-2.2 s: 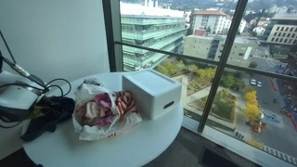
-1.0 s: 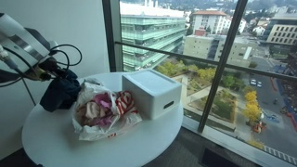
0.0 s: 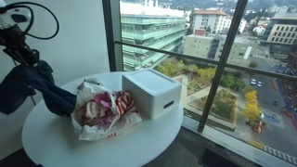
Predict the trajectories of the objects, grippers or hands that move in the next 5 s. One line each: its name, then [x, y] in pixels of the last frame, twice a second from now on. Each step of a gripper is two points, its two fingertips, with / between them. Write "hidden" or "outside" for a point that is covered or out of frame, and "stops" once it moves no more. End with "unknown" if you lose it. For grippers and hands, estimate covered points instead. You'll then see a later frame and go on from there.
dark blue garment: [35, 89] [33, 98] [39, 107] [48, 116] [54, 121] [58, 124] [61, 126] stops
gripper: [38, 71]/[36, 70] [30, 74]/[27, 74] [39, 91]/[36, 91] [49, 100]/[47, 101] [55, 105]/[53, 106] [62, 115]/[60, 115] [68, 115]/[59, 117] [65, 110]/[52, 113] [68, 115]/[56, 118] [69, 123]/[57, 124] [70, 128]/[58, 126]

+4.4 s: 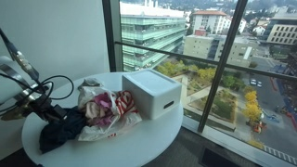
dark blue garment: [61, 126] [61, 127] [61, 128] [60, 128] [61, 123] [66, 111] [72, 98] [76, 81] [82, 79] [83, 95] [85, 103]
gripper: [68, 122]/[56, 123] [71, 127]/[58, 126] [69, 129]/[55, 127] [69, 131]/[56, 130] [64, 131]/[58, 131] [65, 116]/[62, 116] [72, 97]/[69, 96] [75, 80]/[73, 79] [84, 77]/[81, 77] [84, 93]/[82, 93] [83, 103]/[81, 103]

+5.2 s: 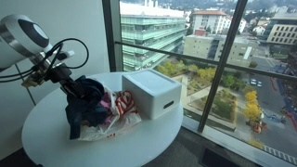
dark blue garment: [86, 105] [86, 103] [92, 105] [94, 107] [93, 108] [94, 111] [95, 113] [95, 112] [96, 110] stops
gripper: [85, 102]/[82, 102] [83, 100]/[80, 99] [91, 102]/[89, 102] [93, 107]/[91, 107] [93, 108]/[91, 108] [100, 113]/[98, 113] [100, 117]/[98, 116] [101, 117]/[97, 116] [103, 108]/[94, 105] [104, 101]/[95, 98] [102, 97]/[94, 97]

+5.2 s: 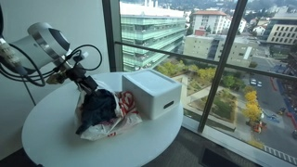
dark blue garment: [97, 109] [97, 109] [97, 109] [97, 109] [98, 109] [98, 109] [98, 109] [98, 109] [100, 108] [100, 105] [99, 101]
white and red plastic bag: [107, 111] [107, 111] [107, 111] [107, 111] [107, 111] [107, 111] [107, 111] [107, 112] [108, 112] [108, 109] [107, 103]
gripper: [99, 94]/[91, 94] [86, 102]/[76, 100] [90, 116]/[81, 114] [94, 136]/[85, 133] [101, 133]/[91, 129] [103, 130]/[94, 125] [100, 139]/[92, 133] [99, 140]/[94, 136] [99, 140]/[99, 139] [103, 127]/[102, 127] [104, 99]/[104, 100]

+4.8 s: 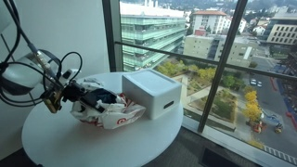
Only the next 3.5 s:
dark blue garment: [99, 101] hidden hidden hidden hidden [88, 116] [88, 119] [88, 122]
white and red plastic bag: [107, 107] [106, 98] [107, 104] [108, 100] [106, 106] [107, 114] [110, 119] [110, 120]
gripper: [104, 111]/[103, 112] [105, 81]/[105, 82] [109, 88]/[109, 89] [108, 84]/[108, 85] [95, 64]/[95, 65] [97, 94]/[96, 95] [90, 103]/[85, 104] [75, 99]/[62, 101]

